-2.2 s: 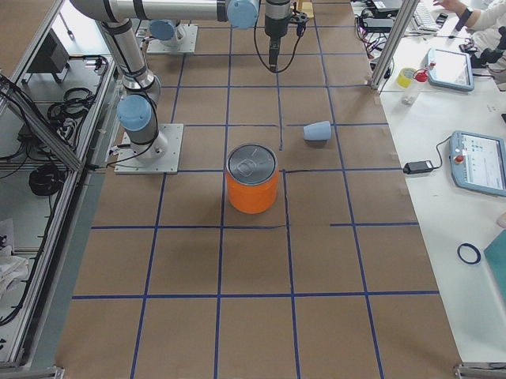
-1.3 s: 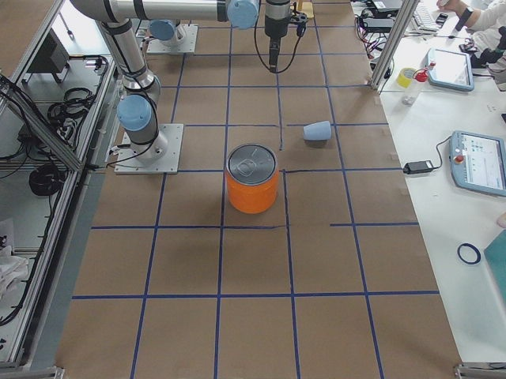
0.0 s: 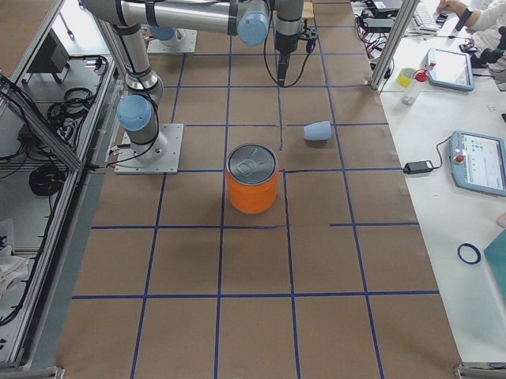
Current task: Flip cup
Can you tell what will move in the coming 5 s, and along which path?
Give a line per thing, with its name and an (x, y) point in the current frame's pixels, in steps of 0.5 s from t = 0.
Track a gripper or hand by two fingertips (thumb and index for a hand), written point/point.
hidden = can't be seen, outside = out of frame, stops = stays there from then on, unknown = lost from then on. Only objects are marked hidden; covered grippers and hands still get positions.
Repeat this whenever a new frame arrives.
light blue cup: (317, 131) (317, 131) (317, 131) (317, 131) (317, 130) (316, 110) (314, 90) (305, 72) (295, 66) (289, 65) (288, 67)
black robot gripper: (281, 86)/(281, 80) (296, 103)/(295, 95) (310, 120)/(309, 110) (322, 135)/(320, 122) (323, 139)/(321, 125) (324, 116)/(320, 105) (325, 93)/(318, 86) (315, 71)/(305, 66) (303, 62)/(292, 59) (296, 59)/(285, 58) (294, 61)/(283, 60)

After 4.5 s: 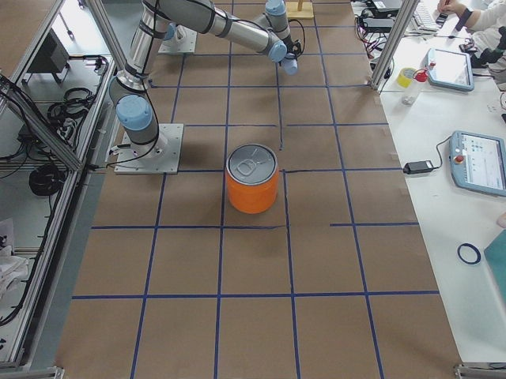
light blue cup: (289, 65) (288, 67) (287, 68) (288, 69) (288, 69) (288, 69) (288, 69) (289, 68) (289, 68) (291, 64) (296, 53)
black robot gripper: (296, 59)/(285, 58) (294, 61)/(283, 60) (294, 61)/(281, 60) (295, 57)/(281, 56) (298, 66)/(288, 63) (302, 77)/(296, 71) (306, 87)/(305, 78) (298, 86)/(298, 78) (289, 83)/(288, 75) (281, 80)/(281, 73) (281, 80)/(281, 73)

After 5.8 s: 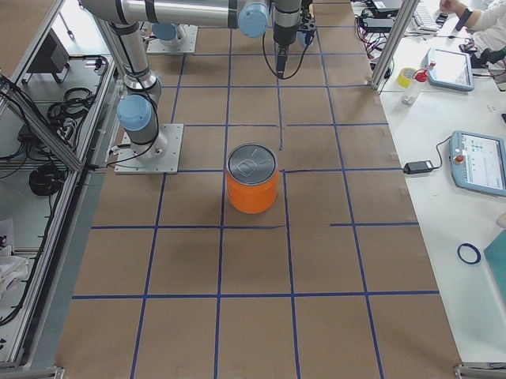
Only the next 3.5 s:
person's hand: (444, 9)/(440, 8) (444, 9)/(440, 8) (444, 9)/(440, 8) (444, 9)/(440, 8) (444, 10)/(440, 8) (456, 12)/(452, 12) (468, 15)/(465, 16) (480, 17)/(477, 20)

